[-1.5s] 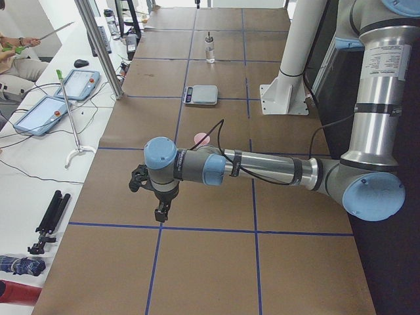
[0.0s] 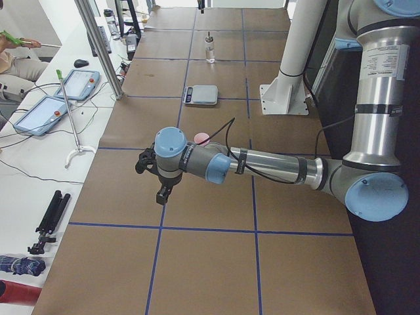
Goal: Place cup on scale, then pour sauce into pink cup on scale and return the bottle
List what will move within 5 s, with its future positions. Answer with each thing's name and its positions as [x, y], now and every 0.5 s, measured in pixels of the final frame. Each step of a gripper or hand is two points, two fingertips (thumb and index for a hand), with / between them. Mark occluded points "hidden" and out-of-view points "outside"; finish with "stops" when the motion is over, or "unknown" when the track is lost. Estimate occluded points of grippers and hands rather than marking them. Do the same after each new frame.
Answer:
pink cup: [202, 143] [202, 143] [202, 143] [203, 142] [204, 141] [204, 132] [203, 114] [201, 97] [200, 87] stops
robot's left gripper: [165, 200]/[176, 180] [185, 161]/[190, 143] [198, 152]/[201, 137] [203, 153]/[205, 139] [204, 151]/[206, 145] [203, 127]/[203, 126] [205, 94]/[205, 93] [202, 89]/[202, 88] stops

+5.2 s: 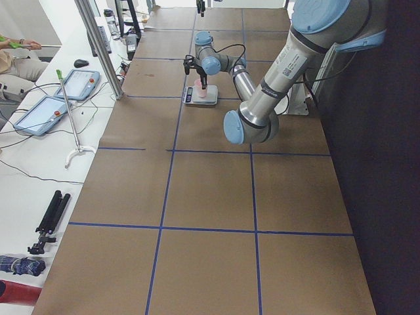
stick with green handle: [31, 45] [31, 48] [31, 50] [30, 52] [30, 53] [32, 54] [34, 55] [36, 55] [37, 54] [37, 54] [30, 56]
person's left hand: [36, 43]/[41, 47] [36, 46]/[41, 50] [40, 49]/[45, 53] [44, 52]/[49, 56] [48, 55]/[53, 59] [49, 55]/[53, 59] [50, 55]/[54, 58] [50, 54]/[54, 58] [51, 54]/[54, 57] [50, 54]/[54, 58] [43, 54]/[47, 59]
person's right hand: [10, 41]/[16, 45] [10, 44]/[16, 47] [13, 45]/[18, 48] [15, 47]/[21, 50] [18, 48]/[23, 51] [20, 49]/[25, 52] [22, 49]/[26, 53] [23, 50]/[28, 54] [24, 51]/[29, 54] [24, 51]/[29, 55] [15, 56]/[19, 61]
robot's left gripper: [205, 89]/[205, 86] [206, 89]/[206, 86] [204, 86]/[204, 80] [197, 81]/[196, 73] [193, 83]/[193, 75] [191, 86]/[190, 78] stops
robot's right gripper: [206, 18]/[203, 15] [206, 19]/[203, 15] [205, 18]/[202, 15] [202, 20]/[200, 18] [204, 34]/[201, 32] [214, 33]/[210, 32] [224, 42]/[218, 41] [228, 52]/[222, 50] [227, 54]/[221, 51] [223, 54]/[220, 50] [219, 54]/[218, 48]

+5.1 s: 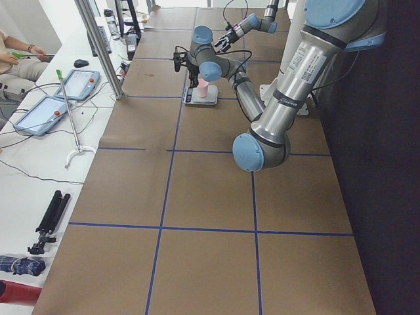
stick with green handle: [30, 56] [26, 62] [23, 68] [21, 73] [24, 76] [26, 79] [28, 81] hidden hidden hidden hidden
person's left hand: [43, 54]/[46, 59] [39, 62]/[42, 67] [36, 70]/[39, 75] [33, 77]/[36, 81] stops
person's right hand: [14, 57]/[18, 62] [10, 59]/[15, 64] [7, 62]/[11, 66] [5, 64]/[8, 69] [8, 69]/[12, 73] [11, 73]/[15, 77] [13, 78]/[18, 82] [15, 87]/[18, 92] [16, 97]/[18, 101] [18, 103]/[19, 108] [19, 101]/[21, 106]
robot's right gripper: [219, 54]/[218, 48] [217, 52]/[216, 46] [217, 53]/[216, 46] [216, 56]/[215, 50] [215, 58]/[215, 51] [215, 57]/[214, 51] [212, 56]/[212, 49] [210, 56]/[210, 50] [208, 55]/[209, 50] [206, 53]/[205, 47] [203, 57]/[202, 51]

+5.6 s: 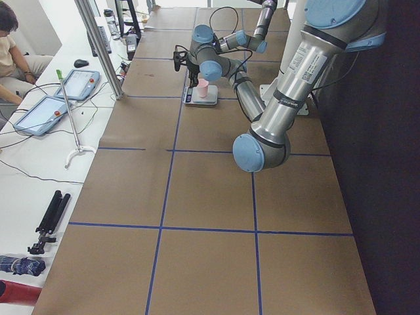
stick with green handle: hidden hidden hidden hidden hidden hidden hidden [28, 49] [27, 36] [26, 33] [24, 31]
person's left hand: [30, 79]/[34, 83] [30, 79]/[34, 83] [30, 79]/[34, 83] [30, 79]/[34, 83] [30, 79]/[34, 83] [28, 73]/[33, 77] [25, 62]/[30, 65] [24, 49]/[28, 52] [25, 36]/[30, 38] [24, 34]/[28, 35] [22, 32]/[27, 33]
person's right hand: [21, 99]/[24, 103] [24, 93]/[27, 97] [25, 93]/[28, 97] [25, 93]/[28, 97] [25, 92]/[28, 96] [20, 82]/[23, 86] [9, 68]/[12, 71] [3, 56]/[6, 59] [9, 52]/[14, 56] [11, 51]/[16, 55] [12, 50]/[17, 54]

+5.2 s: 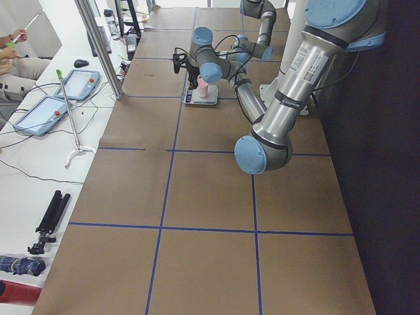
stick with green handle: [24, 30] [25, 33] [27, 36] [31, 39] [35, 40] [25, 32] [15, 25] [8, 17] stops
person's left hand: [22, 31]/[26, 32] [23, 34]/[28, 35] [25, 37]/[30, 39] [28, 39]/[32, 41] [30, 40]/[34, 42] [22, 32]/[26, 34] [13, 24]/[19, 25] [8, 16]/[13, 17] stops
person's right hand: [12, 50]/[18, 54] [12, 50]/[18, 55] [12, 51]/[18, 56] [13, 51]/[19, 56] [14, 52]/[20, 56] [12, 51]/[17, 56] [10, 51]/[15, 56] [9, 46]/[14, 51] [8, 41]/[14, 46] stops
robot's right gripper: [195, 62]/[191, 55] [194, 62]/[191, 55] [194, 62]/[191, 54] [194, 64]/[192, 55] [196, 67]/[193, 57] [197, 68]/[195, 58] [198, 68]/[196, 59] [200, 66]/[199, 58] [200, 64]/[200, 56] [201, 60]/[201, 54] [203, 56]/[203, 51]

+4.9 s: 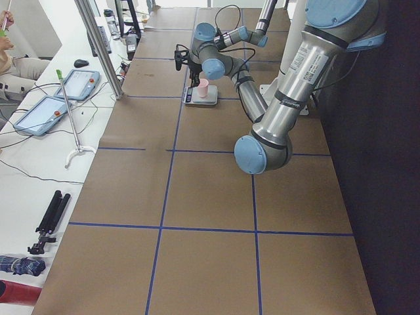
stick with green handle: [7, 14] [6, 13] [5, 12] [7, 14] [14, 21] [22, 41] [25, 43] [24, 37] [24, 30] [25, 28] [26, 28]
person's left hand: [7, 13]/[12, 14] [6, 10]/[11, 12] [5, 9]/[10, 10] [6, 13]/[11, 14] [11, 21]/[17, 23] [14, 35]/[20, 38] [14, 34]/[20, 37] [14, 26]/[20, 27] [14, 17]/[19, 17] [15, 14]/[20, 13] [16, 14]/[21, 13]
person's right hand: [8, 40]/[14, 45] [6, 36]/[11, 41] [4, 36]/[10, 41] [4, 38]/[10, 44] [6, 43]/[12, 48] [10, 41]/[16, 46] [11, 43]/[16, 46] [10, 47]/[16, 47] [9, 51]/[15, 47] stops
robot's right gripper: [203, 57]/[203, 52] [203, 56]/[203, 51] [203, 57]/[203, 52] [203, 57]/[203, 51] [204, 57]/[204, 50] [206, 57]/[207, 50] [212, 56]/[212, 49] [218, 56]/[217, 48] [222, 49]/[220, 42] [219, 46]/[219, 39] [210, 36]/[210, 32]

